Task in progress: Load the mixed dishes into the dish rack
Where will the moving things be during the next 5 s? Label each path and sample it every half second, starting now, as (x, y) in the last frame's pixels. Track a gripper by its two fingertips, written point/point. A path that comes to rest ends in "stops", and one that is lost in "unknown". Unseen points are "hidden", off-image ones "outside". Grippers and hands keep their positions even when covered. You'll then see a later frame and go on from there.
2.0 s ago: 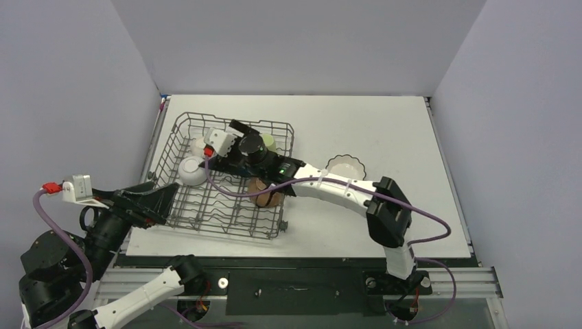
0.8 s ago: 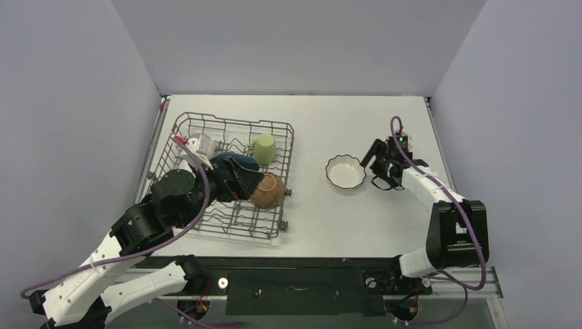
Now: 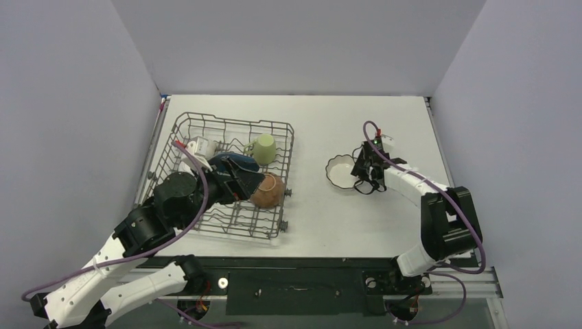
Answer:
white scalloped bowl: (346, 171) (346, 171) (341, 170) (343, 171) (335, 171) (321, 171) (297, 177) (289, 178) (280, 181) (273, 183) (248, 179)
robot's left gripper: (242, 178)/(264, 174) (240, 178)/(262, 175) (241, 178)/(263, 175) (242, 178)/(265, 175) (244, 178)/(267, 176) (251, 177)/(272, 170) (263, 182)/(281, 176) (269, 184)/(282, 179) (263, 183)/(276, 179) (257, 184)/(266, 182) (231, 179)/(242, 178)
robot's right gripper: (357, 173)/(368, 178) (357, 177)/(364, 180) (357, 177)/(361, 178) (361, 178)/(363, 178) (355, 173)/(357, 173) (333, 170)/(335, 170) (306, 170)/(307, 169) (298, 171)/(299, 170) (289, 172)/(290, 171) (283, 174)/(284, 173) (257, 164)/(264, 162)

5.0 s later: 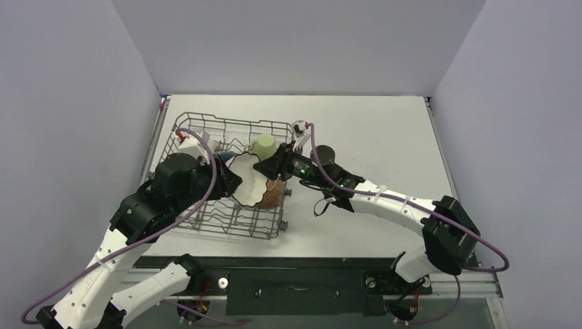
white scalloped bowl: (246, 179) (226, 188) (205, 193) (192, 195) (187, 199) (186, 202) (186, 203) (186, 203) (193, 188) (197, 178) (198, 178)
dark blue plate: (229, 164) (229, 164) (229, 164) (229, 164) (232, 164) (235, 163) (238, 160) stops
robot's left gripper: (229, 179)/(240, 178) (203, 185)/(214, 185) (191, 187)/(202, 187) (175, 182)/(184, 182) (172, 181)/(173, 181) (186, 188)/(205, 185) (203, 196)/(211, 194) (204, 194)/(205, 194) (197, 175)/(198, 174) (198, 171)/(198, 170) (192, 169)/(192, 169)
robot's right gripper: (255, 164)/(262, 162) (257, 153)/(271, 150) (278, 152)/(293, 150) (289, 161)/(305, 160) (294, 165)/(309, 163) (293, 168)/(307, 167) (293, 170)/(306, 168) (292, 170)/(305, 169) (292, 171)/(305, 170) (290, 173)/(303, 172) (288, 176)/(301, 175)

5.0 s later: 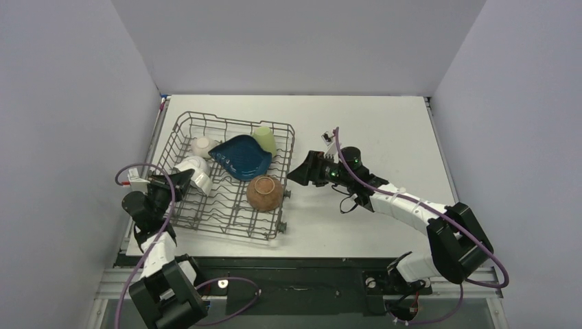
white scalloped bowl: (198, 178) (199, 181) (201, 182) (201, 183) (198, 186) (195, 187) (193, 187) (190, 191) (188, 200) stops
robot's left gripper: (192, 170)/(192, 169) (193, 171)/(193, 171) (194, 172)/(194, 171) (195, 175)/(195, 174) (190, 180)/(190, 178) (184, 188)/(184, 182) (177, 196)/(179, 183) (175, 203)/(177, 188) (167, 209)/(170, 192) (182, 187)/(194, 171) (219, 178)/(236, 171)

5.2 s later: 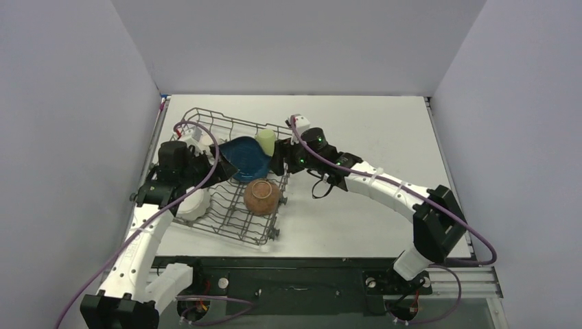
dark blue plate: (243, 159) (242, 159) (242, 159) (241, 158) (239, 156) (235, 157) (232, 160) (229, 165) (227, 169) stops
small round white bowl: hidden hidden (193, 164) hidden hidden hidden (191, 169) (189, 170) (186, 172) (184, 173) hidden
robot's left gripper: (218, 176)/(236, 170) (218, 193)/(240, 187) (217, 193)/(239, 186) (211, 179)/(234, 173) (209, 180)/(232, 173) (204, 180)/(228, 174) (180, 184)/(208, 174) (160, 178)/(190, 166) stops
robot's right gripper: (269, 165)/(285, 159) (262, 160)/(277, 156) (263, 164)/(277, 159) (261, 163)/(269, 160) (262, 158)/(265, 156) (255, 155)/(258, 152) (248, 158)/(250, 155) (238, 164)/(240, 160) (238, 167)/(241, 161) (240, 174)/(246, 161) (239, 167)/(244, 160)

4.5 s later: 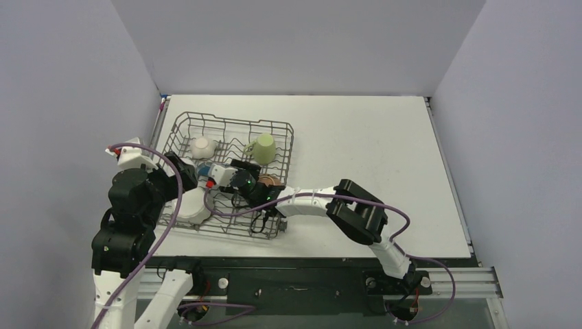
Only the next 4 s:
robot's left gripper: (161, 177)/(192, 166) (163, 177)/(194, 166) (164, 177)/(194, 166) (166, 177)/(196, 166) (166, 177)/(196, 166) (169, 176)/(198, 165) (164, 167)/(192, 156) (147, 160)/(174, 148) (137, 161)/(164, 149)
robot's right gripper: (240, 175)/(246, 161) (238, 165)/(243, 159) (232, 166)/(243, 156) (229, 168)/(243, 156) (230, 168)/(246, 153) (256, 150)/(279, 136) (332, 140)/(362, 137) (374, 143)/(407, 146) (386, 144)/(420, 148)

